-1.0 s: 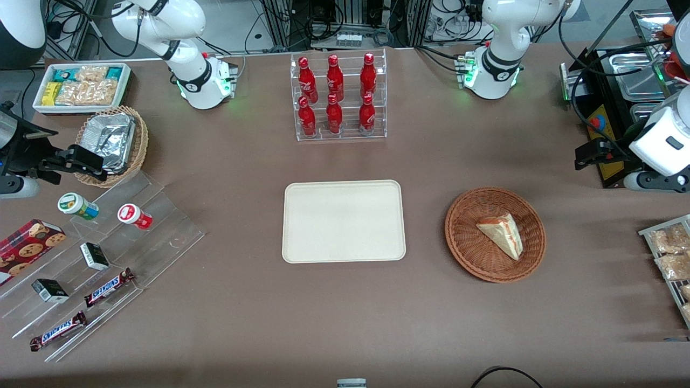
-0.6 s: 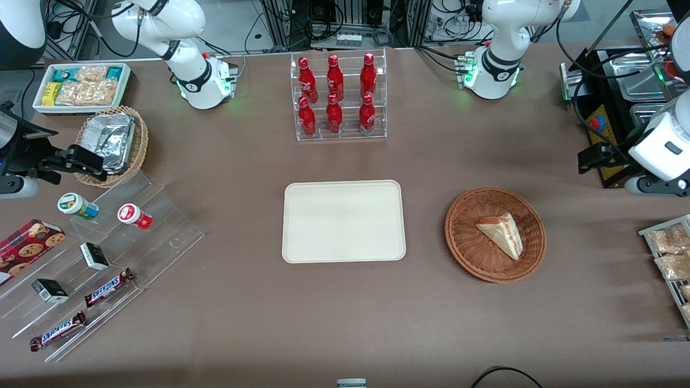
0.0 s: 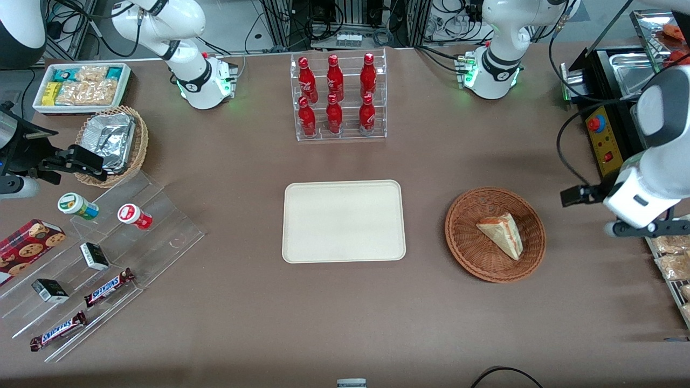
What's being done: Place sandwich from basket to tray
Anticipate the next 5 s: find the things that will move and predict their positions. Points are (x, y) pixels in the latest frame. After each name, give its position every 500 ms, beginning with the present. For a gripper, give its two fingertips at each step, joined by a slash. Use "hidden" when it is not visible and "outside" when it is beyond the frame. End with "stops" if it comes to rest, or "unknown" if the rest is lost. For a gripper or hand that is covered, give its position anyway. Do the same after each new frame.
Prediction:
triangular sandwich: (501, 233) (501, 233) (501, 233) (501, 233) (501, 233) (507, 231) (514, 220) (496, 212) (442, 210) (385, 213) (365, 220)
gripper: (566, 203)/(606, 201) (542, 228)/(572, 213) (516, 234)/(537, 214) (503, 235)/(521, 213) (498, 233)/(514, 213) (505, 229)/(510, 223) (525, 211)/(529, 208) (499, 201)/(504, 198) (443, 193)/(448, 191) (382, 197)/(387, 196) (365, 205)/(370, 205)

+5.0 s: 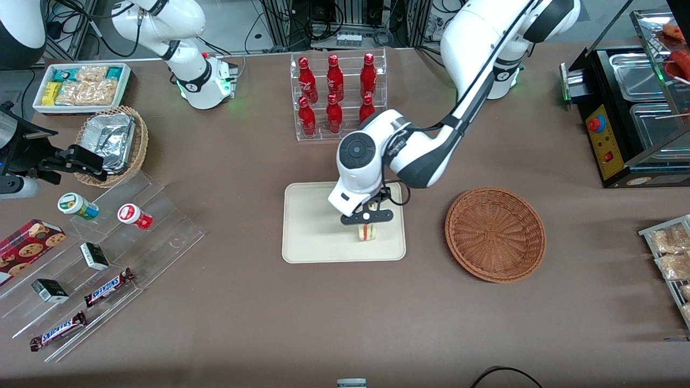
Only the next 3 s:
gripper: (365, 205)/(370, 205) (359, 207)/(363, 206) (356, 209)/(361, 208) (348, 210)/(363, 208) (366, 205)/(399, 196) (438, 181)/(478, 170) (491, 170)/(534, 164)

